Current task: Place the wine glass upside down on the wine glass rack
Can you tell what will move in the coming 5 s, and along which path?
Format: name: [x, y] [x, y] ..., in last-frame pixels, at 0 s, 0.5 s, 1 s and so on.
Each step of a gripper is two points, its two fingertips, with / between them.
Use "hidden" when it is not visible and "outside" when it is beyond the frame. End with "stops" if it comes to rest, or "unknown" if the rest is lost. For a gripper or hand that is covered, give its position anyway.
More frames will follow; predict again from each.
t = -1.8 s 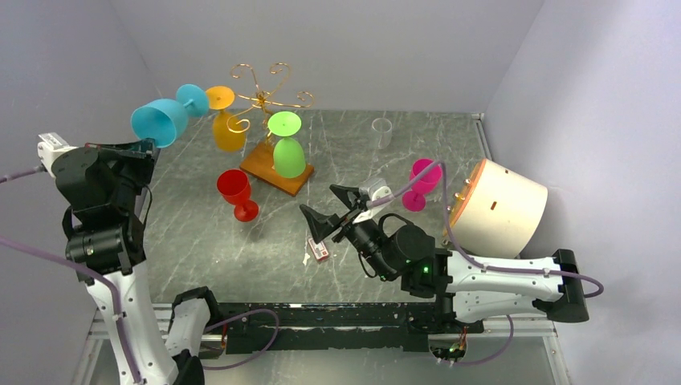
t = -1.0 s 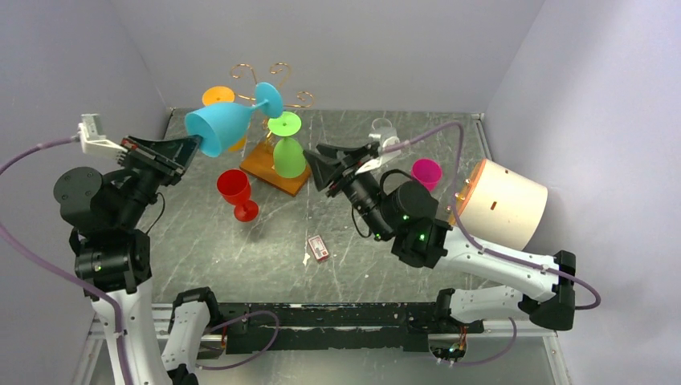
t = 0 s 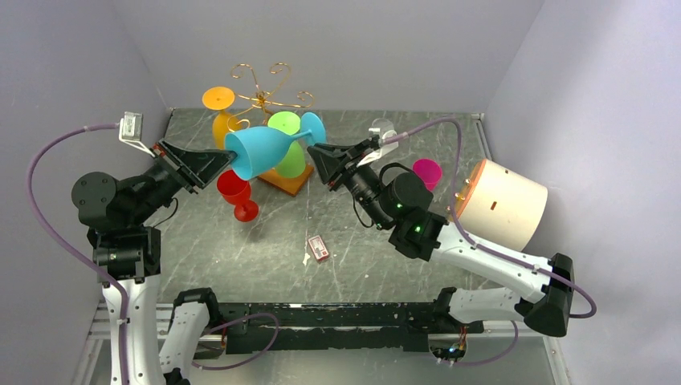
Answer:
blue wine glass: [269, 148] [271, 149] [273, 152] [277, 156] [289, 168] [291, 201] [280, 220] [273, 219] [269, 214] [274, 200] [275, 199]
robot's left gripper: [234, 151]/[234, 151] [235, 153]/[236, 153] [239, 156]/[239, 156] [239, 157]/[241, 157] [236, 164]/[245, 162] [243, 172]/[249, 171] [257, 188]/[259, 186] [260, 194]/[263, 191] stops
robot's right gripper: [310, 145]/[315, 143] [318, 150]/[323, 147] [322, 150]/[327, 146] [322, 148]/[322, 148] [339, 148]/[340, 147] [323, 175]/[323, 175] [292, 200]/[292, 200] [284, 197]/[284, 196] [280, 195]/[280, 195] [287, 210]/[288, 192] [288, 212]/[301, 194]

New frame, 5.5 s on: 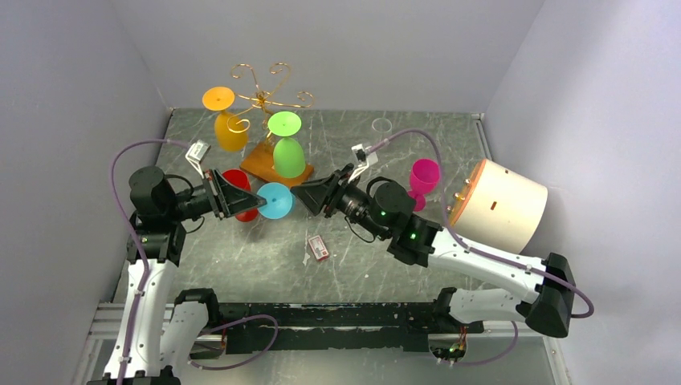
blue wine glass: [275, 201] [277, 203] [288, 195] [318, 156] [333, 107] [321, 78] [306, 84] [301, 91] [299, 101] [302, 109] [306, 110]
robot's left gripper: [264, 200]/[265, 200] [266, 203]/[266, 203] [263, 199]/[267, 199] [252, 192]/[266, 192] [248, 191]/[265, 195] [246, 192]/[265, 198] [247, 192]/[266, 200] [245, 193]/[265, 199] stops
robot's right gripper: [291, 187]/[300, 183] [283, 199]/[285, 198] [290, 197]/[290, 196] [319, 165]/[319, 165] [332, 96]/[332, 96] [325, 67]/[325, 68] [306, 76]/[307, 76] [301, 82]/[301, 82] [299, 92]/[299, 92] [301, 100]/[302, 100] [309, 100]/[309, 100]

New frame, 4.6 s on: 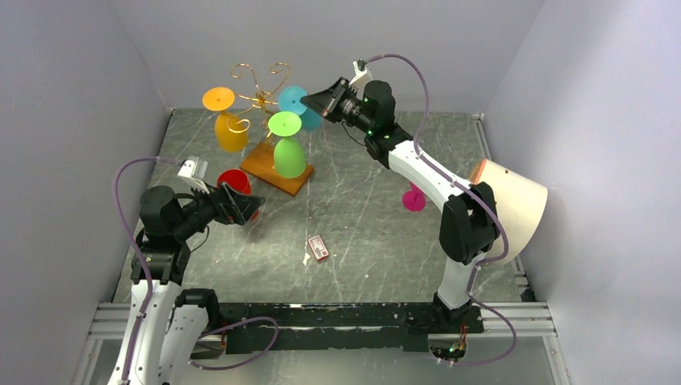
blue wine glass: [302, 111] [307, 110] [311, 110] [312, 109] [310, 116] [308, 123] stops
robot's left gripper: [241, 192]/[263, 198] [241, 192]/[263, 197] [241, 192]/[263, 197] [241, 192]/[263, 197] [240, 192]/[262, 197] [225, 195]/[250, 191] [209, 208]/[229, 187] [216, 203]/[226, 190] [220, 196]/[222, 194] [216, 200]/[216, 200] [212, 196]/[213, 196]
robot's right gripper: [302, 100]/[302, 100] [310, 99]/[310, 99] [316, 97]/[316, 97] [319, 94]/[319, 94] [319, 96]/[320, 99] [329, 102]/[338, 114] [346, 115]/[363, 120] [356, 133]/[376, 131] [357, 136]/[376, 134] [358, 140]/[375, 138] [320, 174]/[339, 159]

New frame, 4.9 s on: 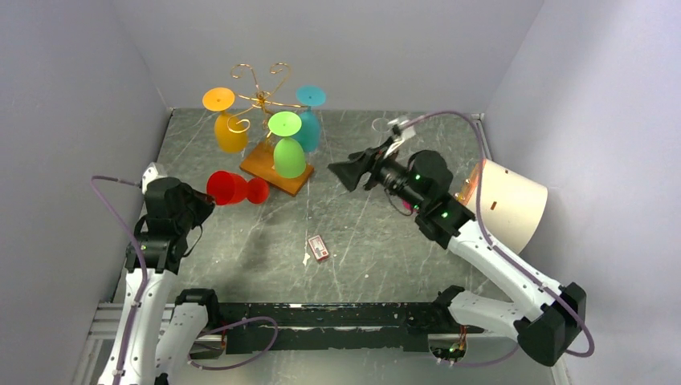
red wine glass: [234, 188] [250, 192] [265, 208] [271, 215] [275, 216] [279, 215] [278, 206] [275, 215] [280, 215] stops
robot's left gripper: [212, 197]/[212, 196] [224, 196]/[225, 195] [238, 206]/[239, 206] [248, 210]/[249, 210] [240, 205]/[247, 205] [226, 194]/[242, 196] [246, 195]/[257, 206] [256, 208]/[264, 221] stops
robot's right gripper: [329, 164]/[348, 154] [305, 216]/[313, 186] [307, 229]/[302, 213] [310, 226]/[307, 220] [307, 232]/[307, 231] [302, 244]/[302, 244] [286, 243]/[286, 243] [275, 234]/[276, 234] [279, 230]/[279, 229] stops

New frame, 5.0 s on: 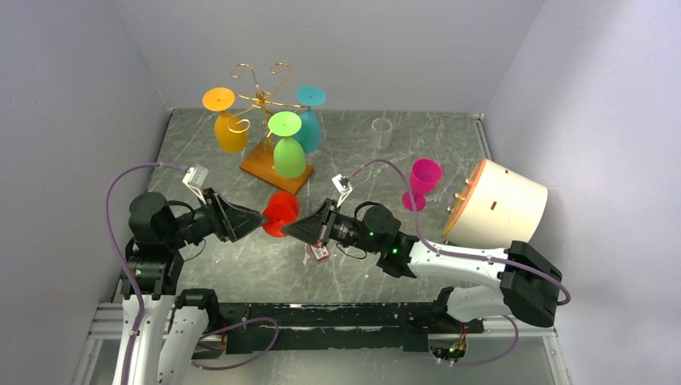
red wine glass: [281, 213] [277, 218] [271, 219] [265, 198] [260, 173] [254, 162] [253, 153] [254, 146] [249, 139] [241, 137] [236, 139]
robot's left gripper: [259, 212]/[266, 216] [264, 215]/[265, 216] [265, 214]/[265, 214] [258, 188]/[258, 188] [248, 153]/[248, 153] [233, 128]/[233, 127] [239, 129]/[239, 129] [241, 118]/[241, 118] [238, 114]/[238, 114] [232, 113]/[232, 112] [227, 114]/[227, 113]
robot's right gripper: [282, 227]/[283, 227] [278, 231]/[278, 231] [278, 231]/[282, 228] [296, 226]/[305, 218] [311, 226]/[320, 215] [314, 228]/[324, 216] [311, 229]/[323, 217] stops

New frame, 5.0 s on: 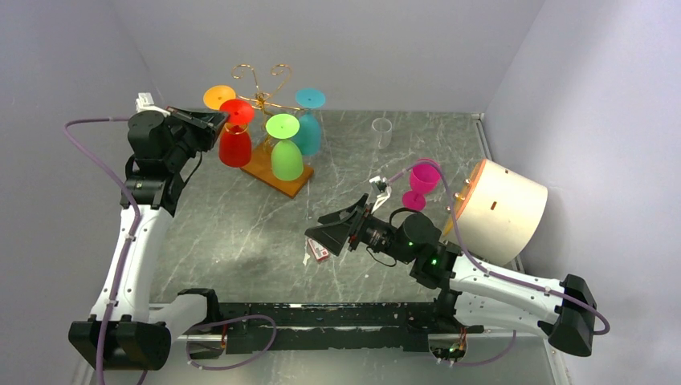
red wine glass: [235, 139] [233, 140] [231, 146] [233, 149] [239, 154] [243, 156] stops
robot's left gripper: [226, 114]/[226, 113] [224, 118]/[224, 118] [224, 124]/[224, 123] [223, 126]/[224, 125] [228, 131]/[228, 129] [228, 139]/[229, 136] [203, 160]/[215, 141] [205, 173]/[231, 164] [234, 183]/[257, 186] stops
robot's right gripper: [307, 229]/[319, 217] [307, 229]/[319, 217] [306, 229]/[318, 217] [305, 229]/[317, 217] [305, 229]/[318, 217] [303, 223]/[321, 209] [316, 203]/[346, 194] [332, 168]/[368, 160] [385, 147]/[403, 146] [408, 157]/[419, 157] [410, 170]/[419, 170]

